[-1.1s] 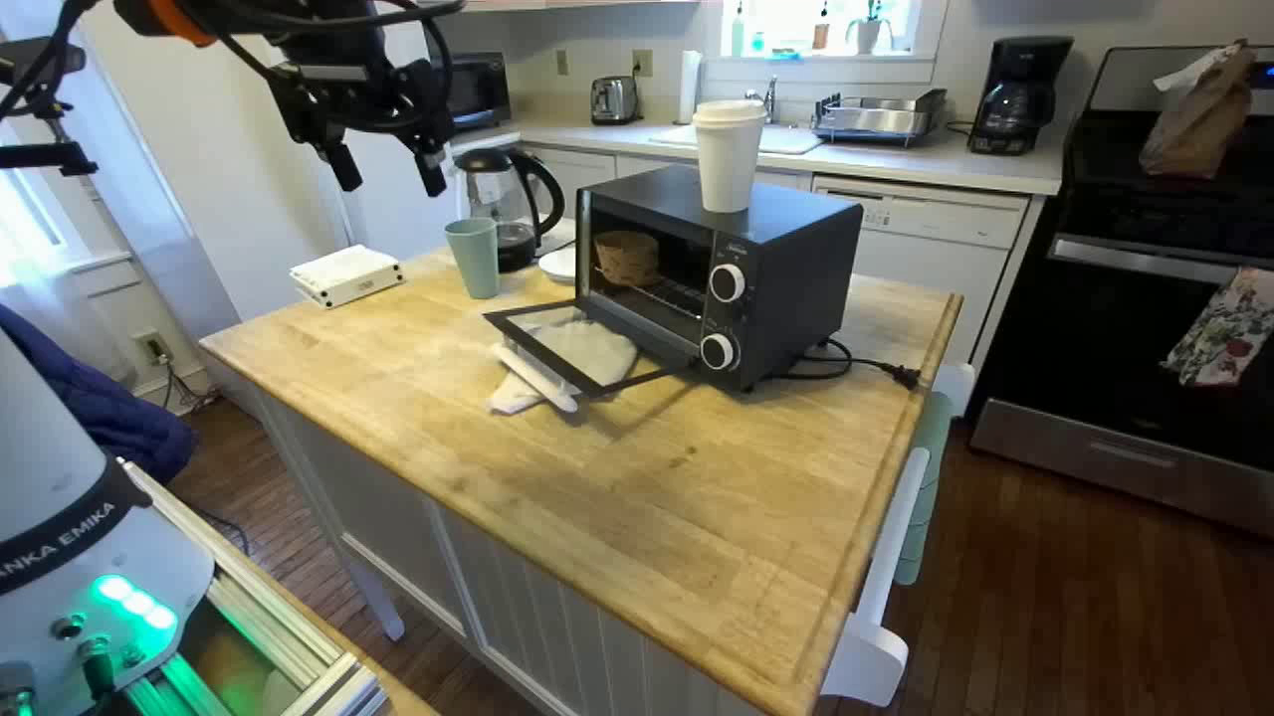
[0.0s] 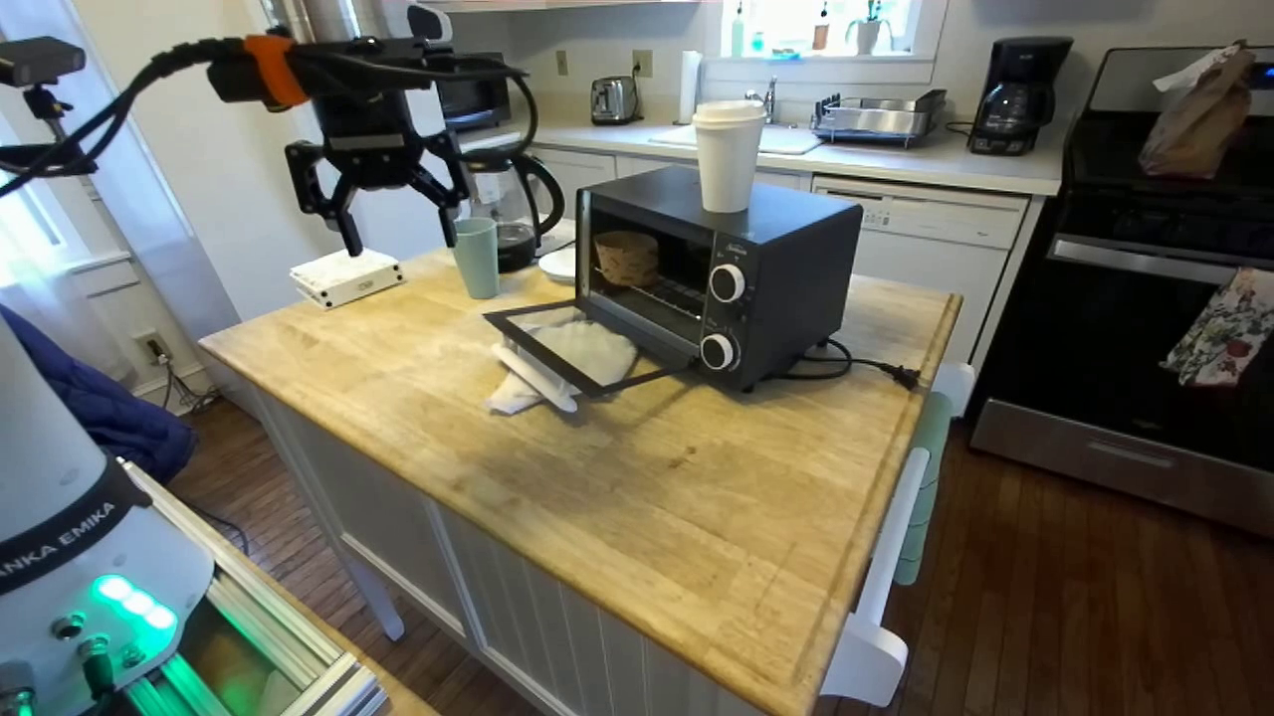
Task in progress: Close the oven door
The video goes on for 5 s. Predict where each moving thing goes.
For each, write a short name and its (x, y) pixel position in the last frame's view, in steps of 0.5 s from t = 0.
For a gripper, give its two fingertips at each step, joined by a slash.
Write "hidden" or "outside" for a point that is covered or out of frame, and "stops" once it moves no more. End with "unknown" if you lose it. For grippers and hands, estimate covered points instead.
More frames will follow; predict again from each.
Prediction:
gripper: (452, 244)/(365, 254) (468, 255)/(382, 269) (516, 243)/(441, 276) (519, 257)/(445, 289) (527, 264)/(465, 298) (533, 311)/(473, 346) (532, 327)/(473, 362) (532, 306)/(481, 349) (539, 298)/(492, 345) (542, 307)/(497, 353) (545, 306)/(500, 352)

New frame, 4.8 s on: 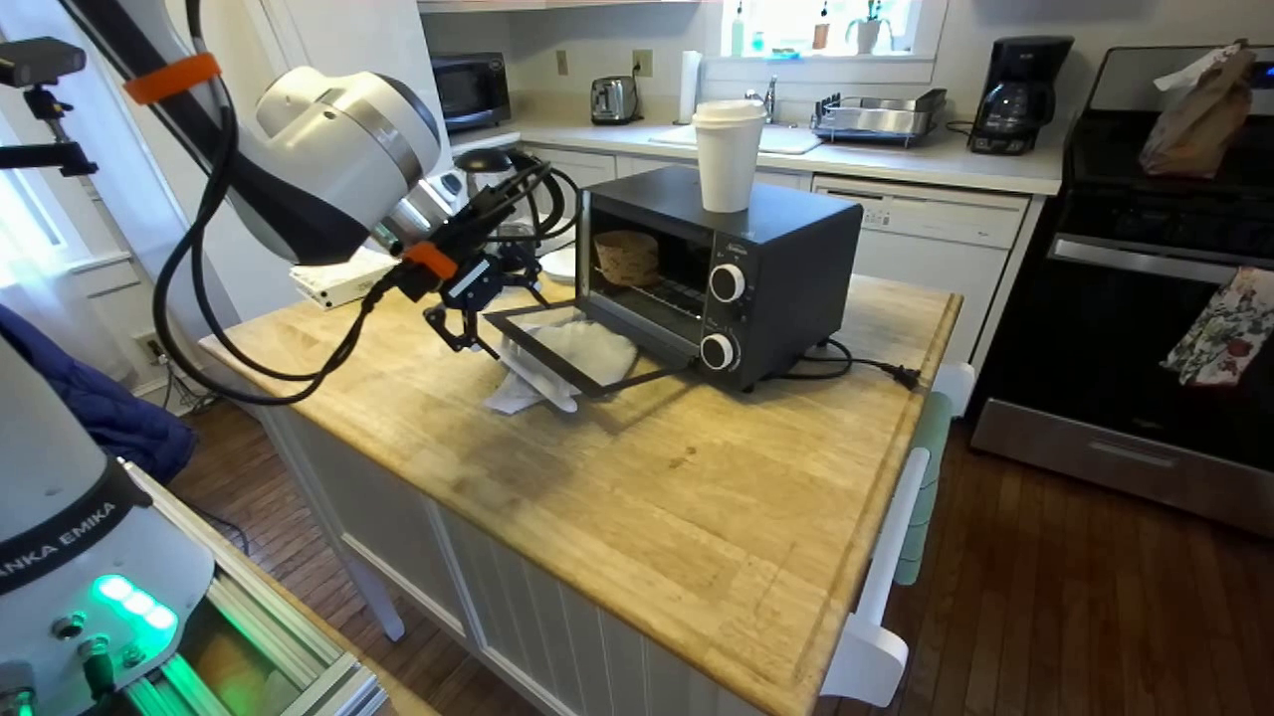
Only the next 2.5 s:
toaster oven glass door: (581, 346) (581, 346) (581, 346) (587, 330) (607, 296) (634, 276)
gripper: (543, 308)/(498, 353) (550, 305)/(505, 351) (562, 305)/(519, 352) (572, 275)/(532, 325) (596, 193)/(565, 253) (596, 89)/(575, 159)

